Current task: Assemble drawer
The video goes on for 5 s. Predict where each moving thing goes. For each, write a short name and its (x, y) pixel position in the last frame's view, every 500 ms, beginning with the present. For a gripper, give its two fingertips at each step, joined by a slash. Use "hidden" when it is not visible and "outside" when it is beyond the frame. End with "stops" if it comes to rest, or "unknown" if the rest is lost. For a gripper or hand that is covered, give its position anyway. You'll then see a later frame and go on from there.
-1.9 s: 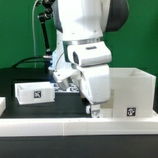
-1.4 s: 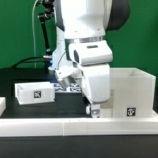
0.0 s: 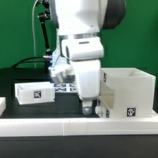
gripper: (90, 113)/(85, 104) (70, 99)/(69, 92) (68, 93)/(69, 87) (55, 88)/(69, 83) (54, 84)/(75, 80) (39, 77)/(59, 74) (37, 77)/(57, 75) (36, 83)/(56, 80) (38, 90)/(57, 87) (38, 95)/(56, 92) (45, 94)/(50, 93)

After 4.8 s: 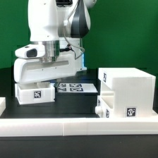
white drawer with knob: (35, 93) (38, 94) (48, 92) (57, 92) (62, 91) (67, 90) (68, 91) (70, 92) (79, 94) (83, 95) (87, 95)
gripper: (42, 94)/(52, 92) (48, 94)/(50, 93) (57, 92)/(58, 91) (67, 91)/(68, 91) (64, 90)/(65, 90) (63, 89)/(63, 89) (62, 90)/(62, 89) (63, 90)/(63, 90) (69, 92)/(69, 92) (72, 92)/(72, 92) (76, 93)/(75, 92)

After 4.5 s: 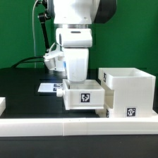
white drawer with knob: (83, 95) (87, 95) (88, 95) (90, 95) (93, 94) (101, 94) (103, 94) stops
gripper: (72, 92)/(72, 92) (76, 93)/(75, 92) (77, 93)/(77, 92) (79, 92)/(78, 92) (81, 92)/(81, 91) (88, 92)/(88, 92) (90, 92)/(90, 92) (94, 92)/(90, 86) (87, 77)/(82, 71) (80, 76)/(76, 70) (64, 94)/(60, 85)

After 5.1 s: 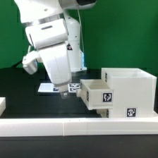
white drawer with knob: (103, 94) (105, 94) (110, 94) (114, 94) (115, 94) (116, 94) (117, 93) (115, 94) (116, 94) (116, 94) (119, 93)
gripper: (65, 97)/(61, 87) (83, 97)/(79, 88) (88, 99)/(84, 88) (96, 97)/(90, 87) (95, 100)/(90, 90) (96, 99)/(88, 91) (98, 99)/(91, 91) (95, 100)/(90, 90) (98, 92)/(89, 86) (97, 96)/(90, 89) (101, 96)/(95, 89)

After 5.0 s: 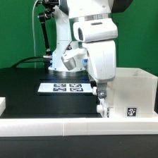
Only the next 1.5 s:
white drawer with knob: (119, 93) (119, 94) (119, 94) (123, 94)
gripper: (101, 96)/(95, 89) (99, 96)/(94, 88) (94, 97)/(89, 89) (108, 95)/(101, 88)

